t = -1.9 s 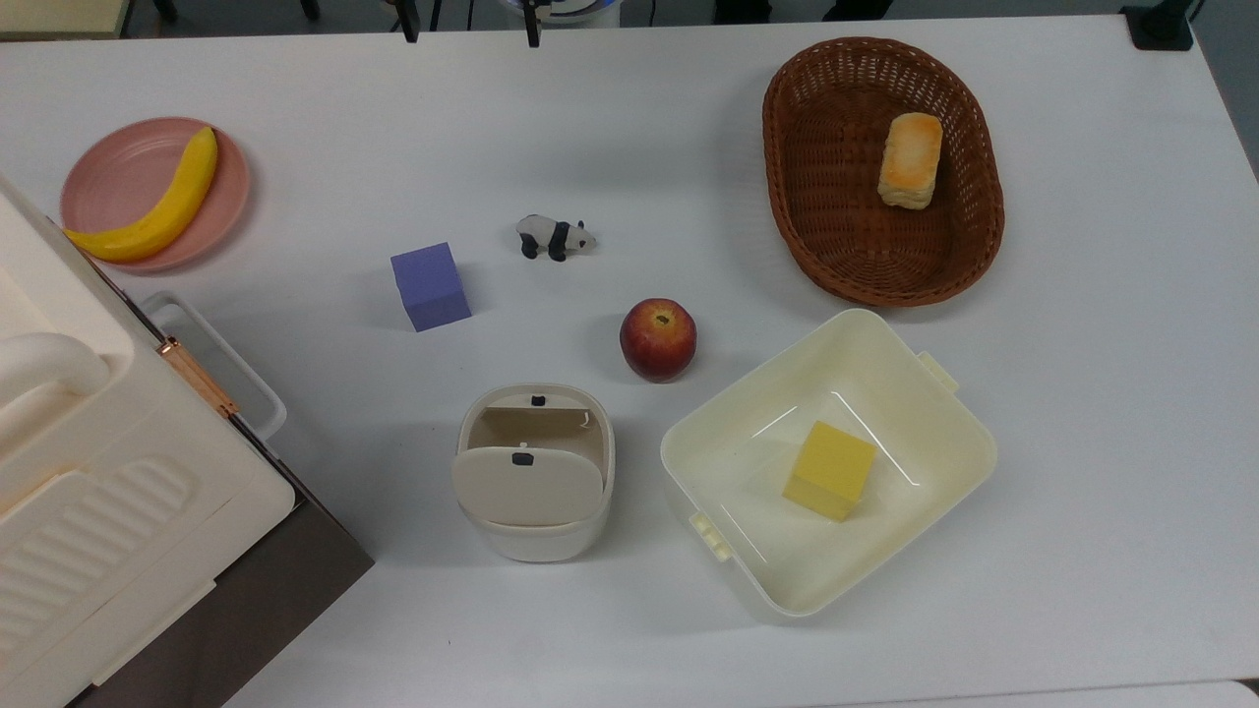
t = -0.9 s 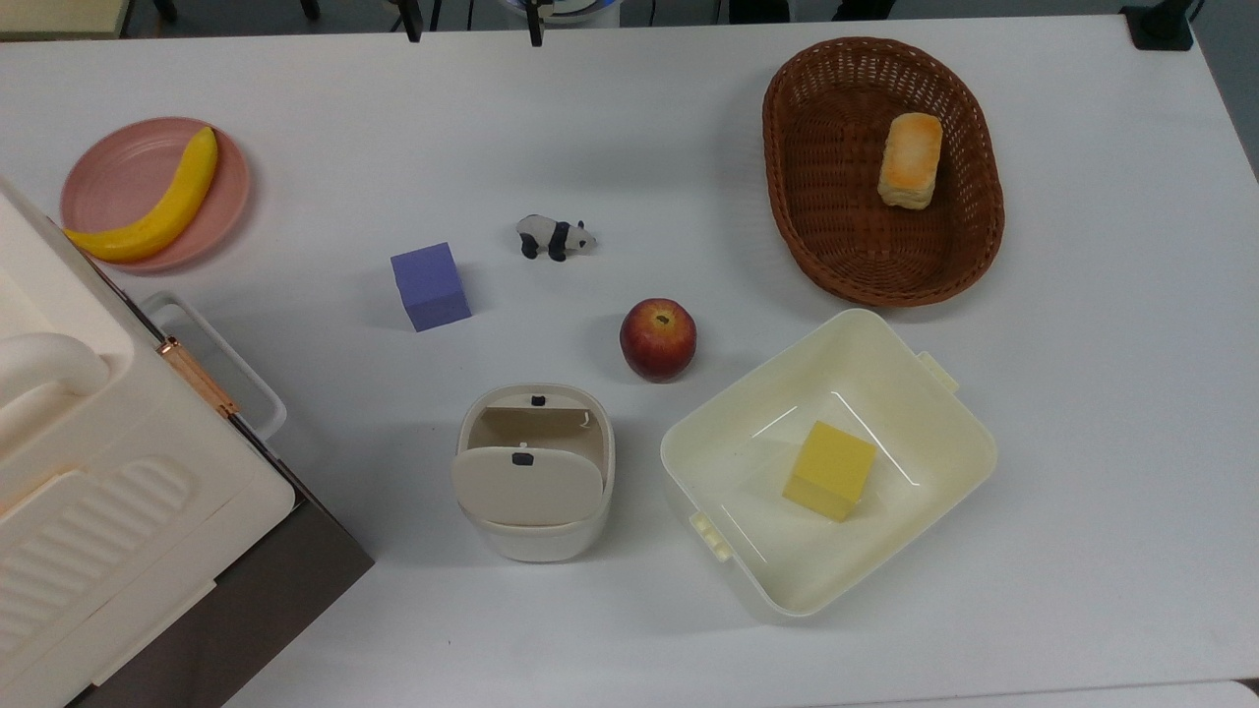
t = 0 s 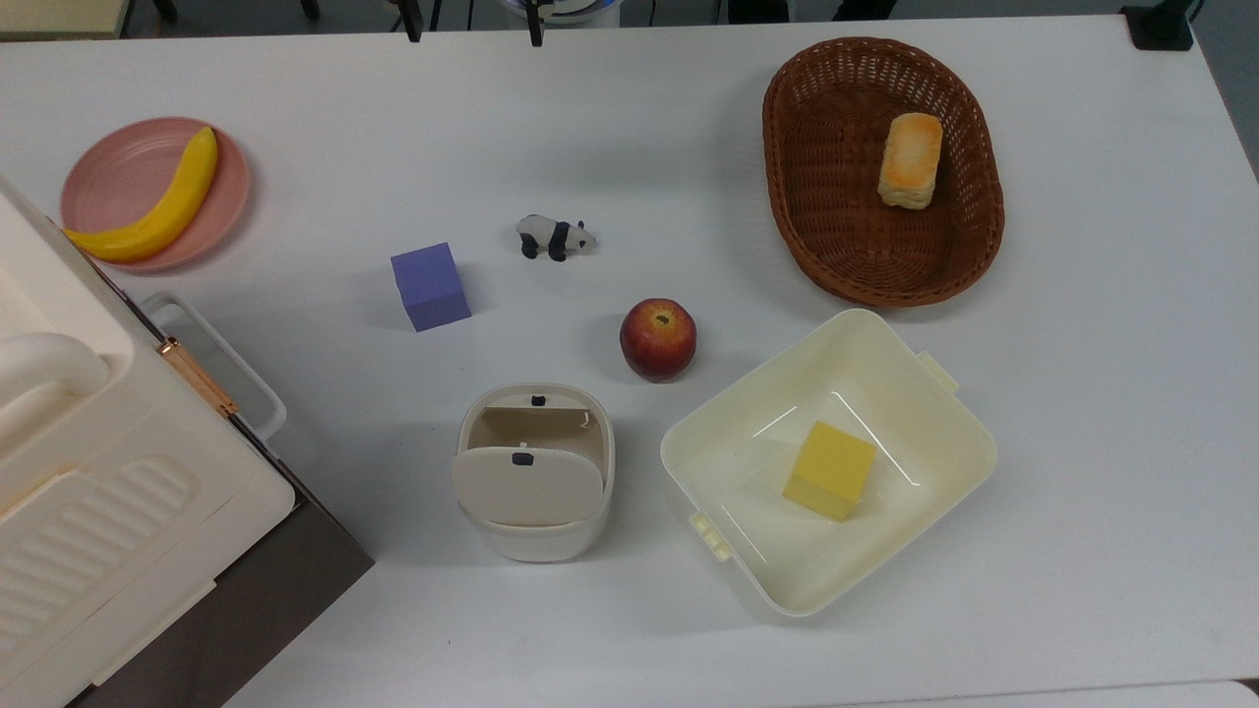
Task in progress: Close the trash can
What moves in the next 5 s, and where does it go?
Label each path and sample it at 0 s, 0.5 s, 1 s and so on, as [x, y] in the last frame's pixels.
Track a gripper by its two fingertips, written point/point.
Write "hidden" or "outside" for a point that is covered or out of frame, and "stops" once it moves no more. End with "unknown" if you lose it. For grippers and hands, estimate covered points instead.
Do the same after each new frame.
gripper: [423, 38]/[533, 42] [451, 47]/[538, 48] [506, 54]/[507, 54] [529, 53]/[531, 53] [471, 201]/[472, 201] [419, 382]/[421, 382] [435, 464]/[436, 464] [471, 483]/[472, 483] [483, 494]/[484, 494] [488, 497]/[489, 497] [511, 480]/[512, 480]

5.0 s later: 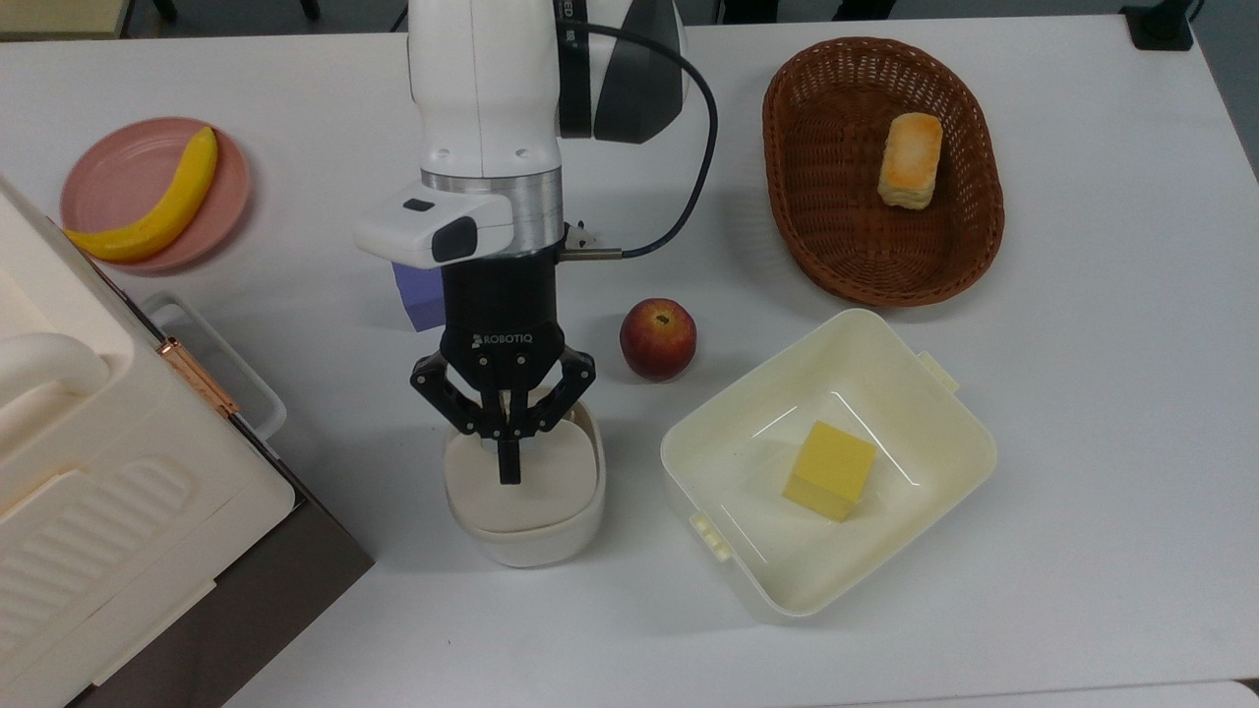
gripper: [509, 482]/[510, 482] [518, 453]/[519, 453] [519, 429]/[520, 429] [506, 420]/[507, 420] [481, 416]/[482, 416] [488, 393]/[489, 393] [490, 391]/[491, 391] [490, 394]/[491, 394] [492, 402]/[493, 402] [493, 403]/[494, 403] [495, 413]/[496, 413]

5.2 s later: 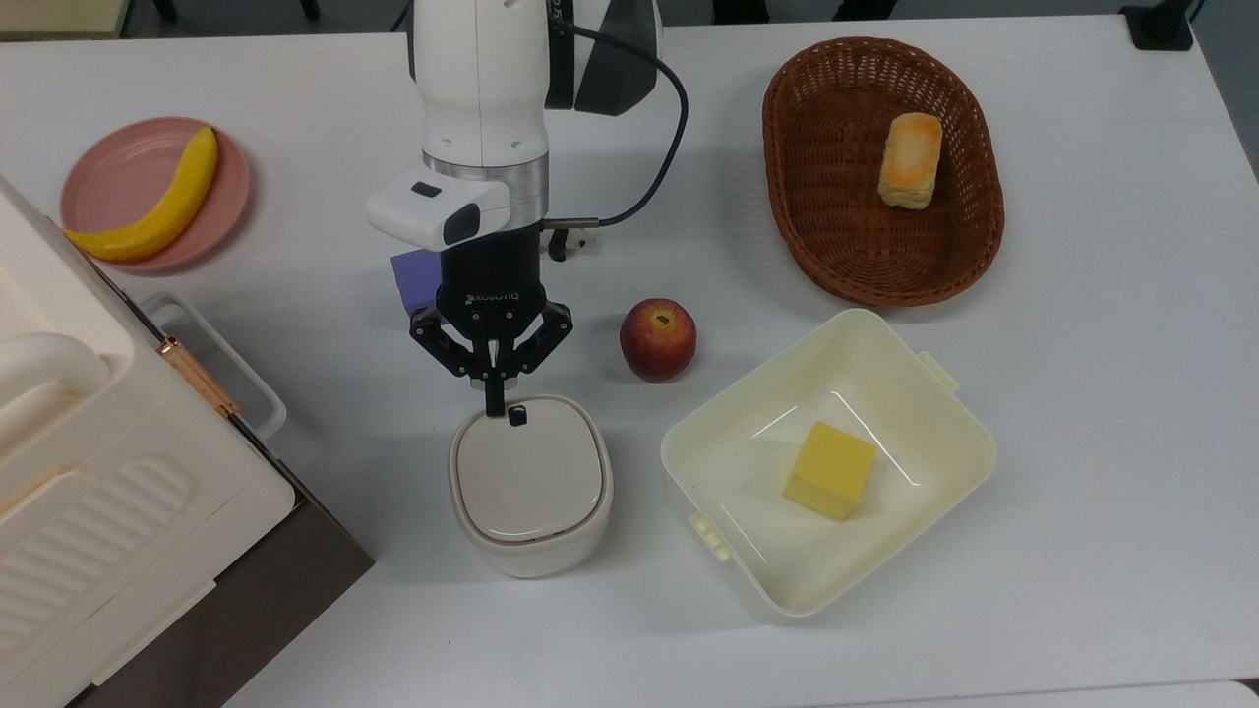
gripper: [496, 413]/[497, 413] [496, 415]/[497, 414] [496, 415]/[497, 415] [496, 415]/[497, 415] [497, 415]/[498, 415] [497, 416]/[498, 416] [494, 418]/[495, 418] [499, 422]/[500, 422] [519, 437]/[520, 437] stops

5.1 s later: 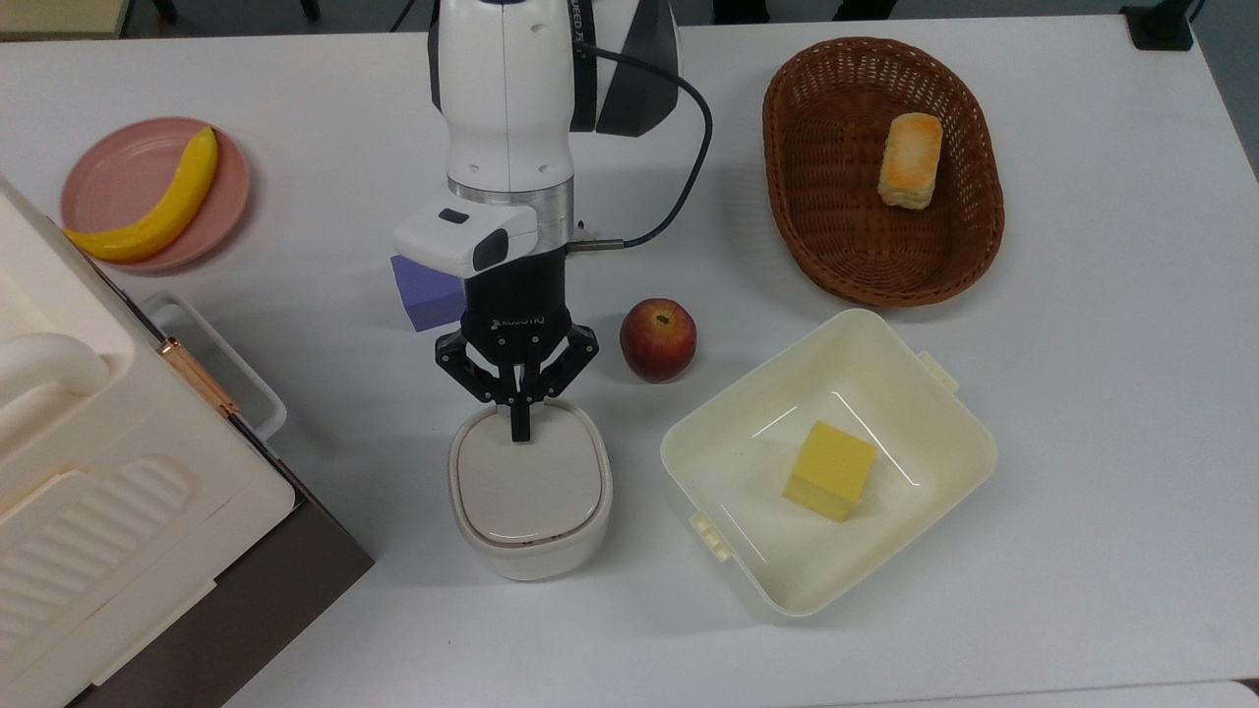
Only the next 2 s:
gripper: [521, 438]/[522, 438] [517, 429]/[518, 429] [496, 252]/[533, 251] [455, 88]/[564, 91] [376, 33]/[483, 49]

